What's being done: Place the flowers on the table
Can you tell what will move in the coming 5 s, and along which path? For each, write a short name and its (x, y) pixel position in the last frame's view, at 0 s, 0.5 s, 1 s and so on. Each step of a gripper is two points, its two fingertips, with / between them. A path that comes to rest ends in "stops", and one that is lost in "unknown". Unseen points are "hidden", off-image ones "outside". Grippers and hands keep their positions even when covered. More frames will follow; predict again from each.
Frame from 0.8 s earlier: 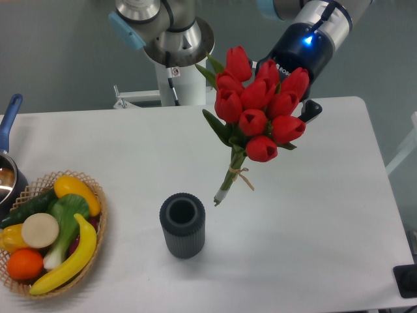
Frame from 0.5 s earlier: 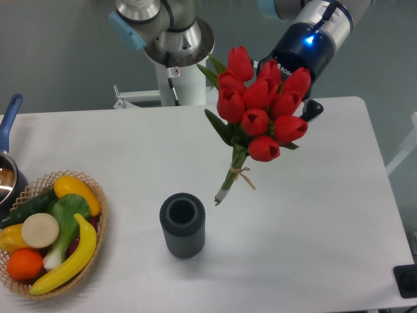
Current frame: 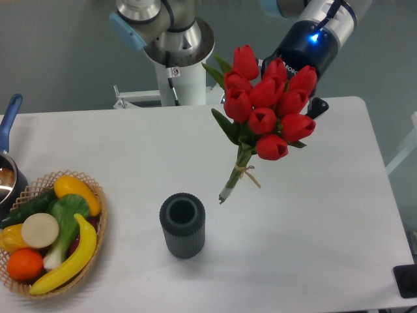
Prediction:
red tulip bouquet: (264, 113) (272, 123) (287, 139) (301, 155) (301, 163) (297, 175) (294, 188) (290, 199) (289, 201) (288, 203) (287, 204)
gripper: (261, 145)/(234, 128) (274, 155)/(246, 140) (304, 170)/(277, 162) (321, 160)/(297, 159) (311, 149)/(290, 149) (305, 163)/(286, 162) (304, 177)/(286, 176) (301, 189)/(283, 189) (312, 192)/(279, 191) (327, 186)/(291, 185) (345, 174)/(310, 162)

